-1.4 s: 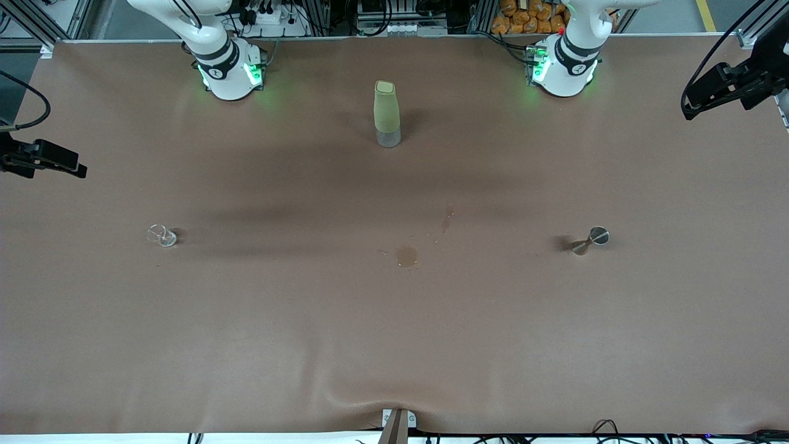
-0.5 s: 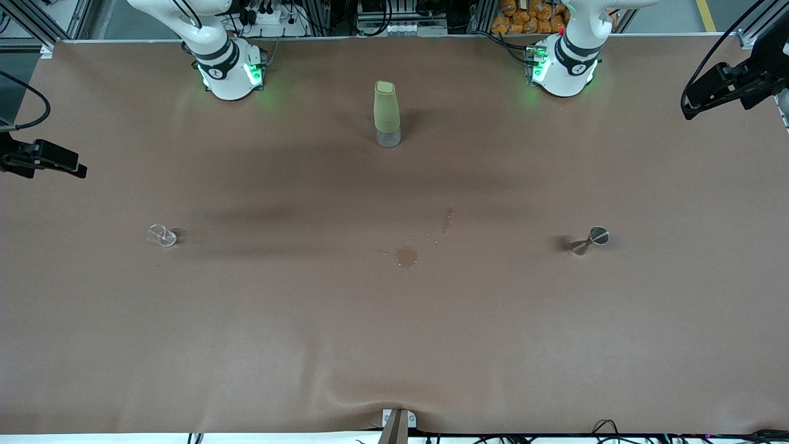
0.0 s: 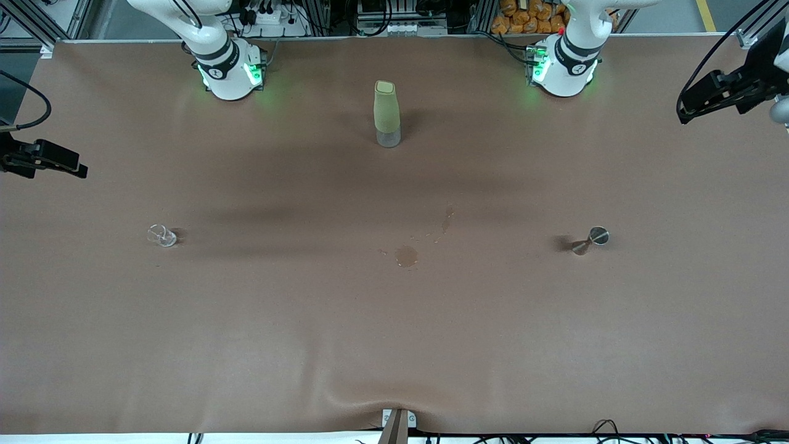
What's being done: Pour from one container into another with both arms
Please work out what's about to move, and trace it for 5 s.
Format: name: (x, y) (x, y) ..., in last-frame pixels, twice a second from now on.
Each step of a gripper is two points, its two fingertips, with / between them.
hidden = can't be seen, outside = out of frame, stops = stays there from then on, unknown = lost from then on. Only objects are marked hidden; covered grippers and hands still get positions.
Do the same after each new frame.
robot's left gripper: (682, 120)/(735, 111) (660, 137)/(712, 129) (673, 169)/(717, 168) (662, 173)/(693, 180) (649, 199)/(669, 219) (627, 213)/(637, 244) (610, 218)/(615, 251) (597, 222)/(603, 254) (587, 224)/(592, 251) (581, 227)/(585, 248) (582, 231)/(584, 248)
robot's right gripper: (35, 173)/(84, 173) (37, 170)/(85, 169) (18, 145)/(68, 137) outside/(41, 113) outside/(24, 125) (4, 181)/(25, 143) (58, 214)/(71, 181) (106, 231)/(118, 200) (125, 239)/(138, 209) (135, 242)/(149, 214) (141, 244)/(156, 216)

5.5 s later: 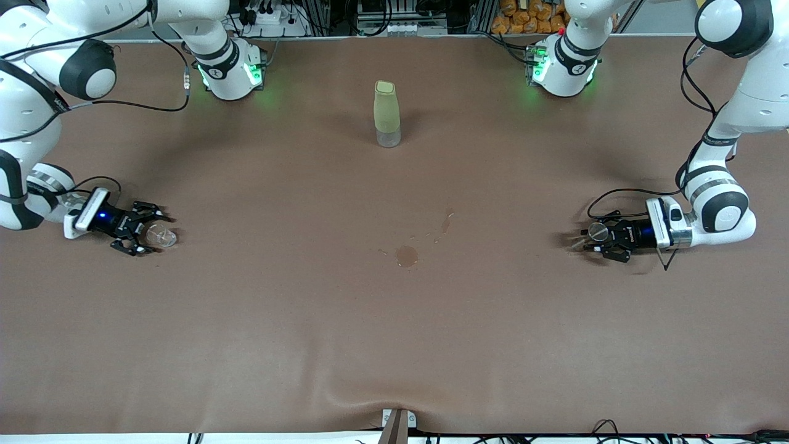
small clear glass beaker: (162, 236) (162, 236) (163, 236) (169, 236) (184, 241) (200, 246) (199, 242) (190, 224) (197, 201) (236, 200) (293, 200)
steel jigger: (589, 238) (589, 237) (589, 237) (573, 236) (516, 230) (472, 231) (432, 231) (411, 231) (404, 236) (399, 238) (396, 241)
robot's left gripper: (581, 234)/(584, 248) (581, 235)/(583, 246) (581, 237)/(582, 244) (573, 235)/(574, 242) (505, 224)/(504, 230) (466, 226)/(464, 234) (416, 226)/(415, 233) (405, 228)/(404, 235) (399, 234)/(398, 241) (395, 237)/(395, 245) (391, 239)/(390, 247)
robot's right gripper: (153, 249)/(167, 221) (163, 252)/(177, 224) (170, 255)/(183, 228) (180, 247)/(184, 238) (204, 247)/(205, 242) (224, 254)/(225, 248) (226, 249)/(227, 243) (217, 226)/(218, 218) (221, 204)/(222, 196) (264, 207)/(265, 198) (325, 210)/(326, 202)

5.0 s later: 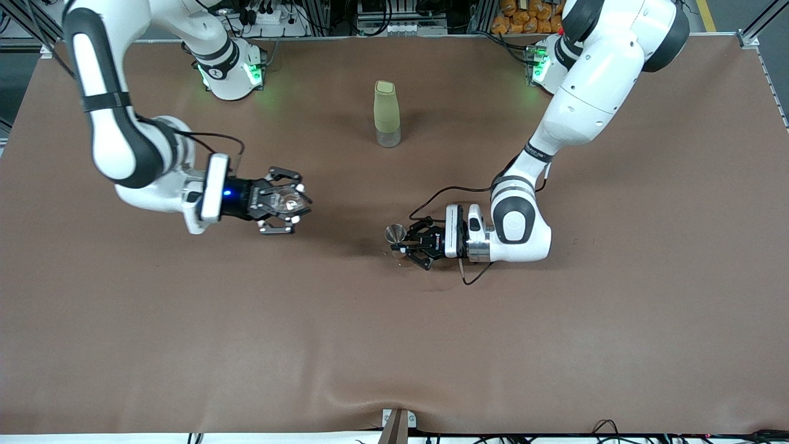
small clear glass beaker: (288, 201) (346, 193) (369, 206) (383, 219) (401, 216) (401, 219) (402, 216) stops
steel jigger: (396, 241) (395, 244) (397, 245) (397, 245) (397, 246) (400, 247) (403, 250) stops
robot's left gripper: (391, 239)/(390, 247) (390, 242)/(389, 249) (392, 243)/(392, 251) (392, 243)/(392, 251) (391, 242)/(391, 250) (394, 242)/(395, 250) (397, 245)/(397, 253) stops
robot's right gripper: (321, 210)/(322, 202) (376, 201)/(377, 193) (396, 216)/(398, 208) (408, 230)/(410, 222) (428, 225)/(430, 217) (425, 228)/(427, 221) (428, 225)/(430, 218) (432, 221)/(433, 214) stops

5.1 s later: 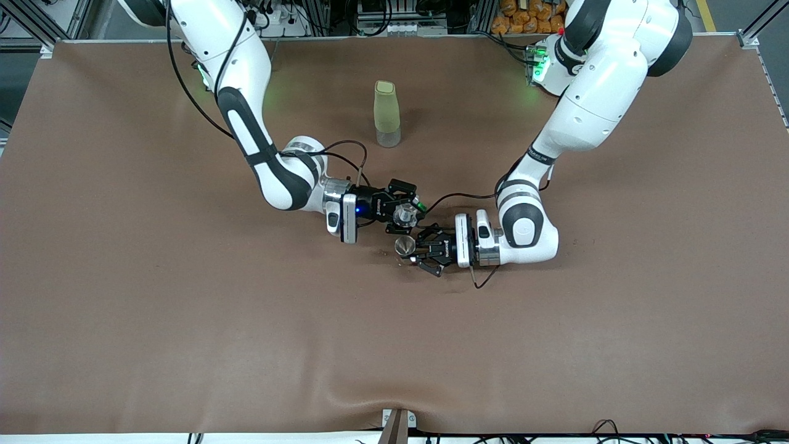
small clear glass beaker: (406, 213) (406, 212) (404, 213) (403, 215) (403, 215) (404, 213) (405, 211) (404, 213) (402, 214) (386, 218) (335, 232)
robot's right gripper: (433, 217)/(434, 211) (434, 215)/(434, 209) (434, 214)/(435, 209) (432, 214)/(432, 210) (432, 213)/(432, 210) (433, 212)/(433, 209) (436, 206)/(436, 204) (435, 205)/(435, 204) (428, 214)/(428, 212) (418, 212)/(418, 208) (361, 233)/(360, 226)

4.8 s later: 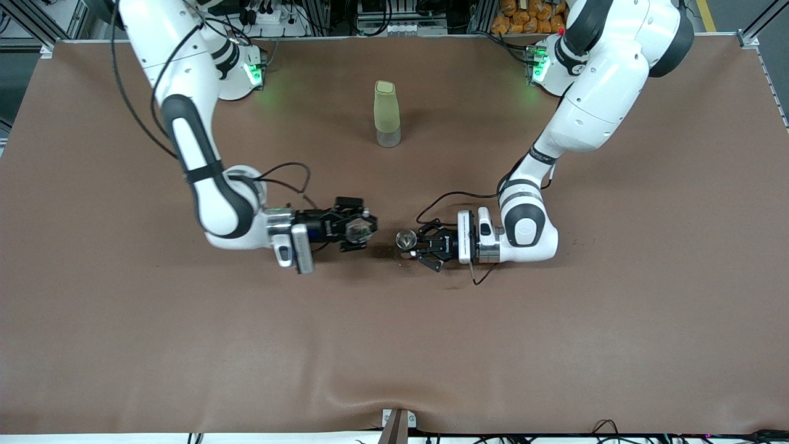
small clear glass beaker: (359, 229) (296, 237) (240, 235) (201, 225) (194, 224) (196, 226) stops
steel jigger: (406, 245) (437, 248) (489, 250) (536, 245) (567, 240) (579, 238) (582, 238) stops
robot's left gripper: (400, 242)/(400, 249) (426, 245)/(425, 252) (479, 247)/(479, 255) (528, 241)/(528, 249) (566, 238)/(566, 245) (571, 235)/(571, 242) (574, 235)/(574, 242) (578, 230)/(578, 245) (602, 222)/(599, 254) (640, 229)/(640, 263) (652, 237)/(655, 271)
robot's right gripper: (384, 227)/(384, 221) (324, 238)/(324, 230) (268, 236)/(268, 229) (224, 226)/(223, 220) (215, 227)/(215, 221) (218, 230)/(218, 224) (219, 232)/(219, 227) (216, 238)/(217, 222) (199, 240)/(199, 210) (170, 231)/(165, 200) (130, 216)/(127, 188)

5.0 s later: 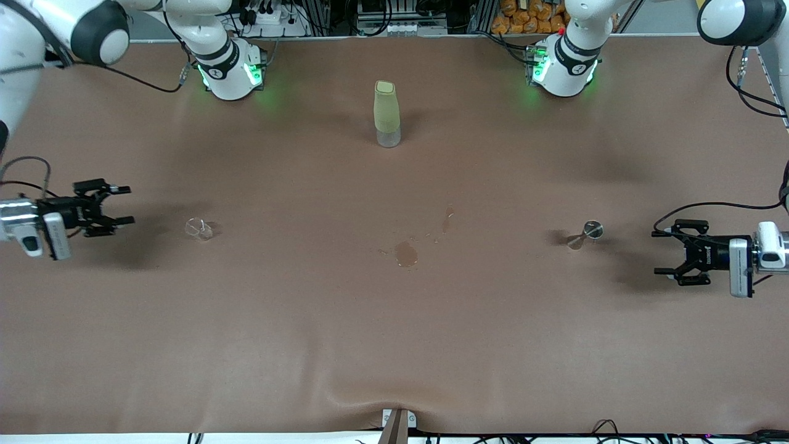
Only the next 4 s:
robot's left gripper: (651, 236)/(654, 270) (656, 243)/(669, 277) (668, 233)/(694, 265) (656, 219)/(699, 239) (661, 209)/(714, 221) (699, 170)/(754, 171) (687, 152)/(740, 152) (681, 148)/(735, 146) (680, 145)/(735, 144)
robot's right gripper: (134, 218)/(131, 190) (75, 184)/(85, 160) (37, 151)/(67, 137) (44, 124)/(88, 118) (43, 124)/(90, 121) (40, 125)/(89, 122) (25, 130)/(77, 129) (22, 139)/(73, 139) (24, 140)/(75, 140)

